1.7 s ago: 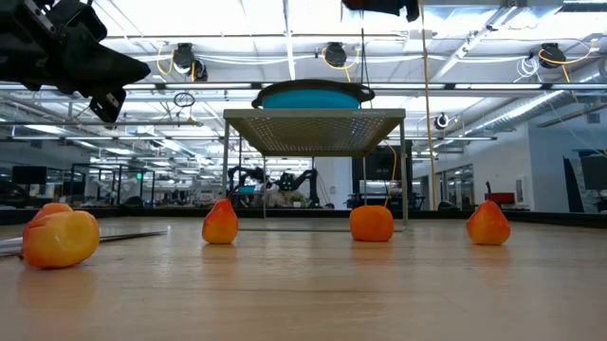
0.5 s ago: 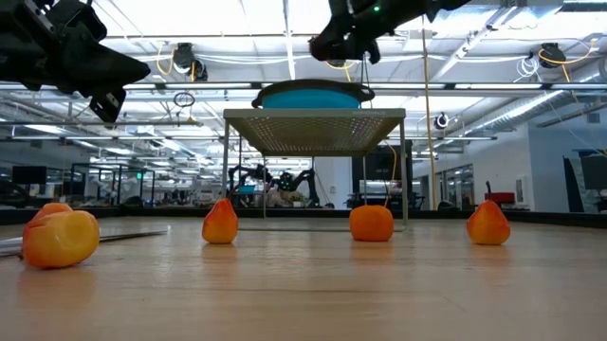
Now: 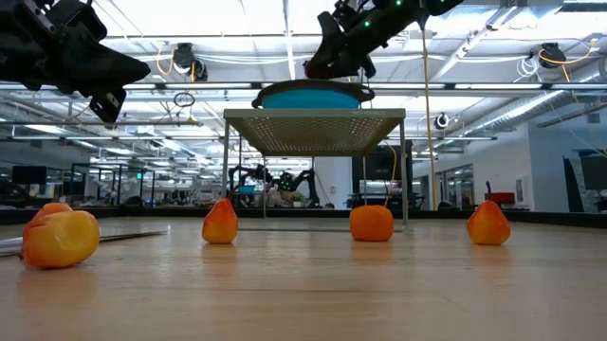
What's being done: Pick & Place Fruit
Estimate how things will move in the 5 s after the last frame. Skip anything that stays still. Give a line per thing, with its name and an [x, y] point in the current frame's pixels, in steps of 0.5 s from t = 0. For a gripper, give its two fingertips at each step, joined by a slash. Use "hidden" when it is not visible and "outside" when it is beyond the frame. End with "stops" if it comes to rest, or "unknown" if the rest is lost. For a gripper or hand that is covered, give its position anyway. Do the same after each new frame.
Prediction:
robot's right gripper: [309, 66]/[320, 74] [314, 77]/[325, 85] [306, 93]/[318, 102] [306, 91]/[318, 100] [315, 57]/[325, 66] [335, 36]/[338, 39] [362, 30]/[362, 30] [394, 25]/[394, 25] [419, 32]/[419, 32] [446, 30]/[446, 30] [473, 53]/[473, 53]

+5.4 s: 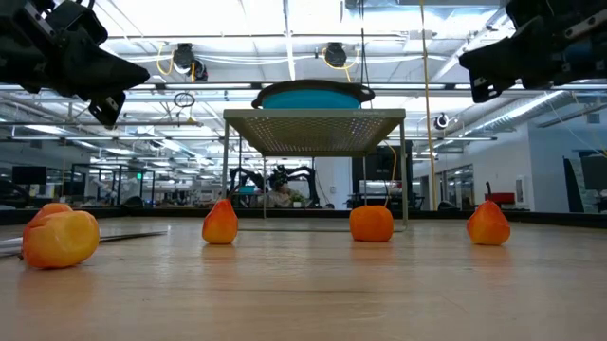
robot's left gripper: [148, 74]/[147, 72] [148, 74]/[147, 71] [155, 62]/[154, 60] [174, 41]/[174, 41] [178, 60]/[178, 60] [109, 97]/[109, 96] [68, 121]/[68, 120] [85, 124]/[87, 122] [92, 134]/[111, 119] [77, 153]/[105, 136] [41, 197]/[67, 191]
robot's right gripper: [460, 59]/[460, 59] [472, 60]/[472, 60] [479, 52]/[479, 52] stops

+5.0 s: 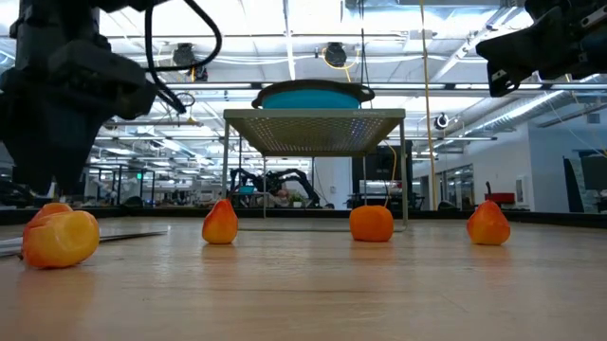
orange-red peach: [53, 226] [53, 226] [53, 226] [53, 226] [53, 226] [53, 226] [55, 226] [20, 192] [17, 111] [20, 93] hidden
robot's left gripper: [41, 197]/[67, 191] [30, 224]/[51, 229] [46, 243]/[60, 248] [39, 242]/[52, 249] [38, 242]/[50, 250] [38, 242]/[46, 250] [40, 243]/[45, 247] [7, 212]/[10, 214] [8, 135]/[16, 126] [17, 115]/[27, 102] [204, 1]/outside

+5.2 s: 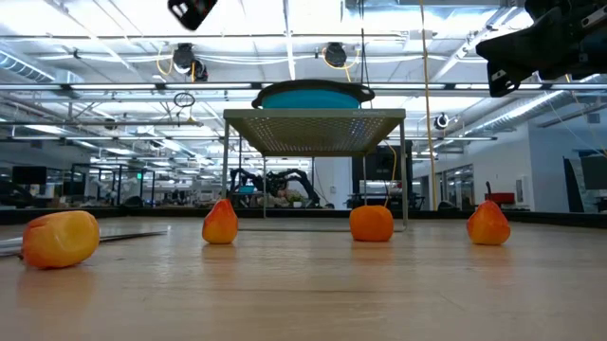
orange-red peach: hidden hidden hidden hidden hidden hidden [313, 25] [328, 53] hidden hidden hidden
robot's left gripper: outside outside outside outside outside outside [322, 24]/[329, 21] [327, 72]/[334, 69] [322, 88]/[329, 84] [319, 91]/[326, 88] [315, 94]/[329, 88]

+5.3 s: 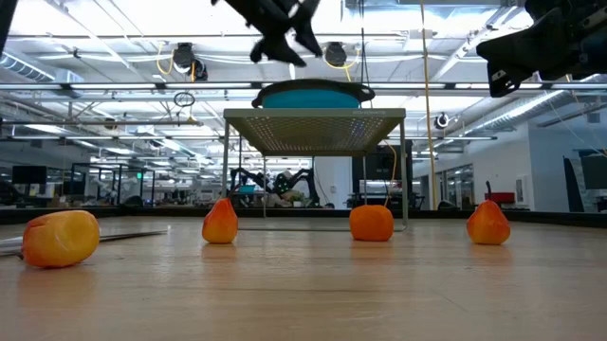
robot's left gripper: [309, 64]/[324, 54] outside outside outside outside [218, 95]/[218, 93] [209, 123]/[211, 121] [200, 136]/[208, 130] [203, 171]/[209, 166] [202, 213]/[215, 222] [224, 210]/[241, 220]

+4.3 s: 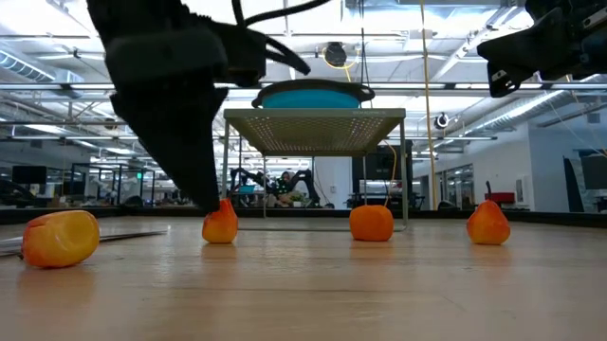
red-yellow pear: [220, 223] [220, 223] [220, 223] [221, 223] [221, 224] [215, 106] [224, 7] hidden hidden hidden hidden
robot's left gripper: [206, 203]/[215, 209] [218, 208]/[234, 216] [228, 233]/[244, 250] [220, 240]/[232, 256] [221, 245]/[225, 251] [231, 124]/[237, 115] outside outside outside outside outside

